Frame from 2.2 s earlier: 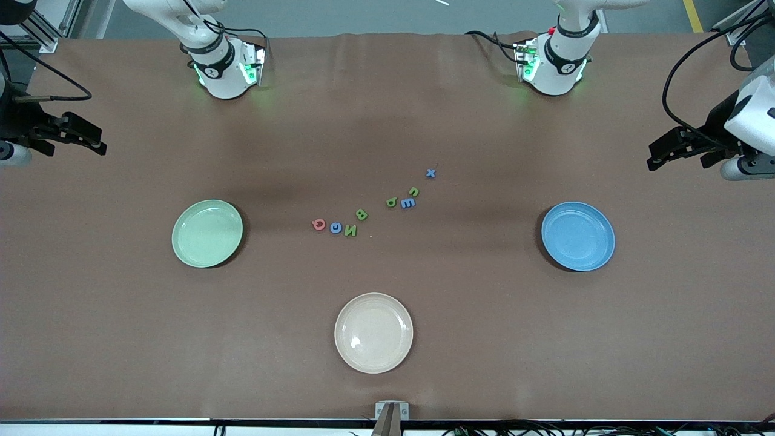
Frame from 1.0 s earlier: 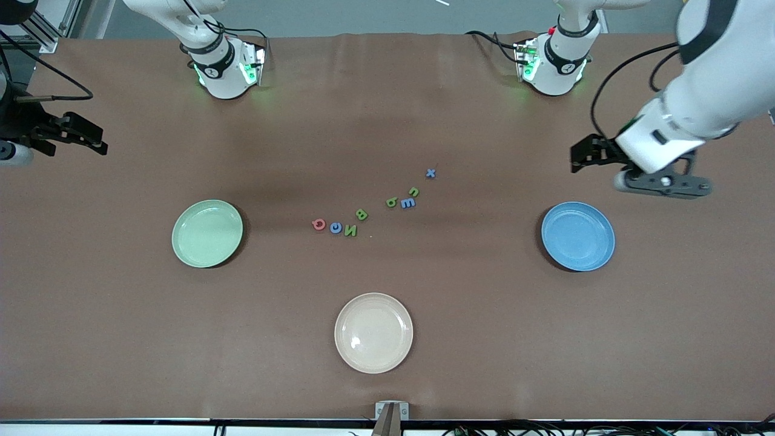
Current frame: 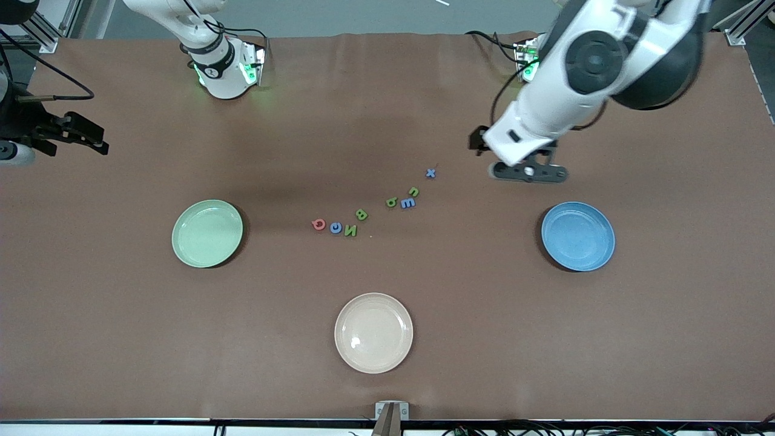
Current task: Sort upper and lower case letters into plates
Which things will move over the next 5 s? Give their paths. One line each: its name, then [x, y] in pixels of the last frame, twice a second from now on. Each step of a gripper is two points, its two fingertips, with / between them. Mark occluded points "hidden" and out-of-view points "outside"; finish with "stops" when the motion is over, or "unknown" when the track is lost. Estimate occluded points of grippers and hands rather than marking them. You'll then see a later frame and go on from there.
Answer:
robot's left gripper: [480, 153]/[522, 156] [433, 150]/[470, 151] [425, 151]/[457, 153] [422, 167]/[452, 168] [412, 168]/[441, 169] [414, 170]/[440, 171] [416, 171]/[439, 172] [418, 171]/[438, 172] [420, 171]/[437, 173] [424, 172]/[432, 173] [426, 175]/[434, 176]
robot's right gripper: [58, 152]/[106, 151] [58, 148]/[106, 147] [78, 185]/[122, 184] [91, 196]/[131, 202] [166, 192]/[199, 212] [234, 207]/[259, 230] [287, 210]/[307, 232] [302, 213]/[319, 234] [309, 215]/[324, 235] [314, 218]/[323, 231] [312, 219]/[319, 228]

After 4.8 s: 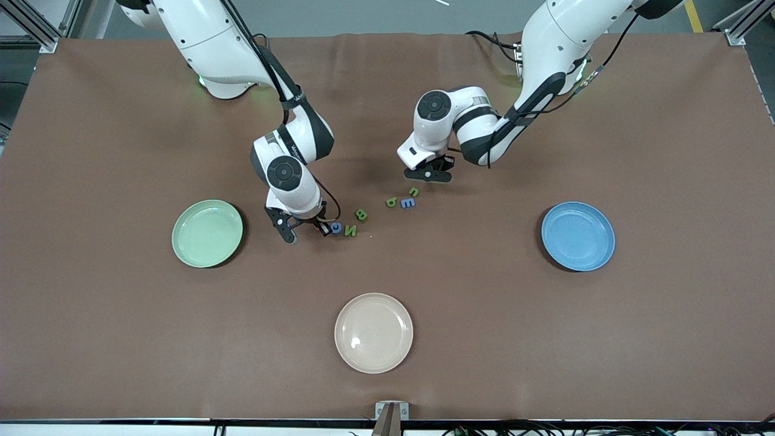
robot's left gripper: [424, 172]/[432, 173] [432, 181]/[440, 181] [453, 192]/[461, 193] [500, 208]/[509, 210] [548, 218]/[557, 220] [568, 225]/[577, 228] [578, 227]/[587, 230] [576, 225]/[584, 228] [573, 224]/[581, 227] [571, 224]/[579, 227] [565, 223]/[589, 231]
robot's right gripper: [318, 219]/[324, 228] [288, 224]/[295, 233] [222, 227]/[231, 235] [206, 220]/[215, 226] [204, 215]/[220, 226] [210, 214]/[233, 231] [266, 212]/[286, 234] [308, 215]/[324, 241] [317, 216]/[331, 242] [323, 215]/[336, 238] [328, 215]/[340, 237]

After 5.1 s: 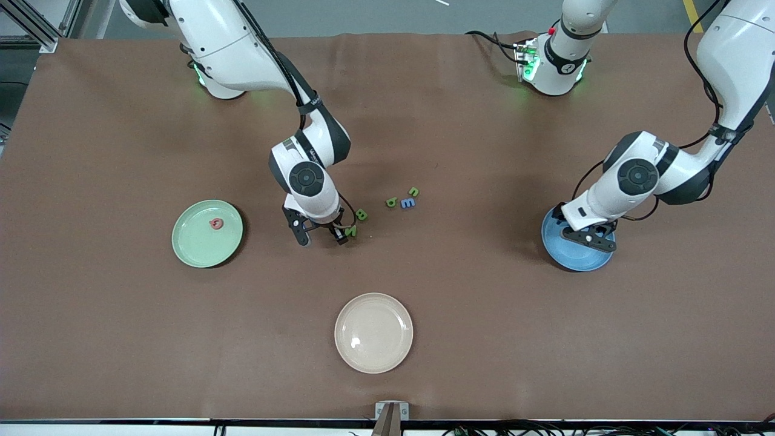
robot's left gripper: [560, 222]/[589, 231] [512, 207]/[546, 213] [451, 189]/[483, 195] [413, 181]/[441, 187] [399, 183]/[425, 190] [399, 185]/[422, 193] [401, 187]/[421, 193] [403, 188]/[423, 194] [403, 187]/[420, 193] stops
robot's right gripper: [330, 216]/[341, 237] [335, 224]/[340, 233] [298, 231]/[305, 240] [220, 233]/[228, 241] [197, 231]/[206, 237] [188, 228]/[197, 233] [185, 223]/[204, 234] [245, 217]/[266, 238] [318, 216]/[335, 241] [328, 224]/[355, 237] [340, 220]/[369, 229]

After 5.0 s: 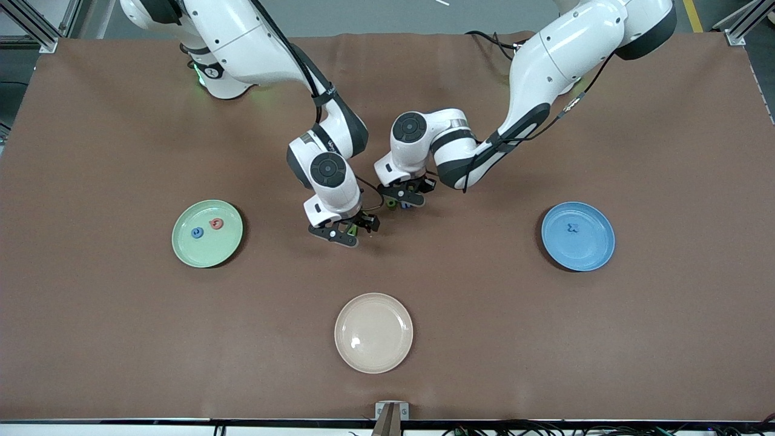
green letter N: [350, 230] [350, 230] [350, 230] [326, 235] hidden hidden hidden hidden hidden [229, 239] [229, 239]
green letter u: hidden hidden [425, 193] hidden hidden hidden hidden hidden hidden hidden [586, 241]
robot's left gripper: [406, 189]/[415, 192] [407, 190]/[415, 192] [420, 192]/[428, 193] [481, 196]/[491, 198] [555, 213]/[565, 217] [583, 226]/[593, 230] [589, 234]/[598, 238] [583, 235]/[592, 238] [581, 234]/[598, 240] [548, 218]/[584, 226] [472, 197]/[508, 198]
robot's right gripper: [340, 220]/[369, 229] [338, 224]/[363, 230] [341, 227]/[357, 231] [323, 230]/[333, 233] [260, 237]/[271, 239] [216, 235]/[228, 236] [218, 234]/[229, 234] [210, 233]/[235, 234] [230, 226]/[260, 232] [284, 209]/[311, 222] [322, 205]/[345, 223]

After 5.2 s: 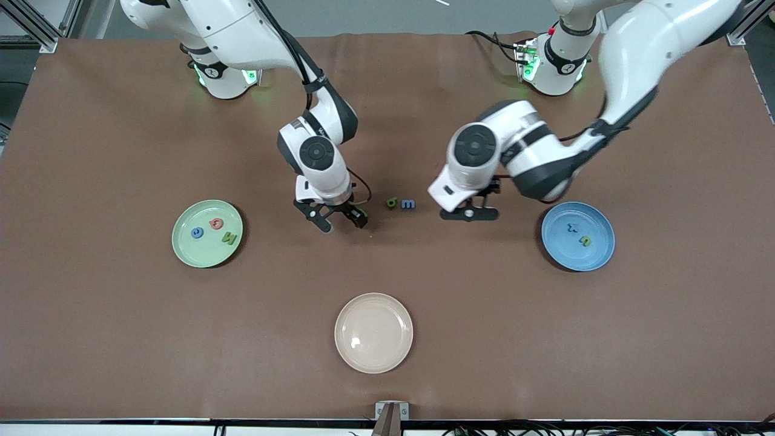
green letter B: hidden hidden hidden [361, 214] hidden hidden hidden hidden [207, 245] stops
robot's left gripper: [447, 192]/[482, 192] [411, 194]/[443, 192] [398, 201]/[429, 198] [399, 200]/[430, 198] [398, 201]/[428, 200] [399, 202]/[429, 200] [402, 203]/[424, 202] [406, 204]/[419, 203] [406, 204]/[419, 203] [420, 203]/[434, 202] [480, 208]/[495, 209]
robot's right gripper: [336, 205]/[358, 223] [346, 203]/[367, 221] [350, 206]/[368, 220] [355, 209]/[363, 215] [319, 214]/[329, 220] [216, 226]/[228, 230] [173, 249]/[184, 250] [192, 244]/[203, 245] [198, 243]/[209, 243] [180, 243]/[210, 244] [122, 235]/[160, 236]

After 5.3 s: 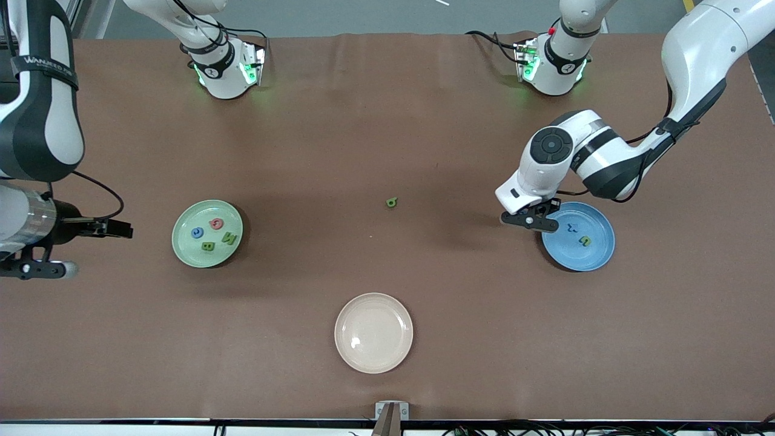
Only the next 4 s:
robot's left gripper: [517, 212]/[532, 214] [556, 224]/[570, 229] [575, 226]/[589, 231] [587, 226]/[600, 231] [576, 222]/[606, 235] [540, 211]/[573, 222] [453, 197]/[488, 198] [400, 197]/[430, 190] [388, 207]/[415, 197]
robot's right gripper: [88, 231]/[131, 233] [69, 238]/[114, 240] [60, 223]/[106, 226] [61, 194]/[107, 196] [54, 175]/[101, 177] [43, 156]/[92, 158] stops

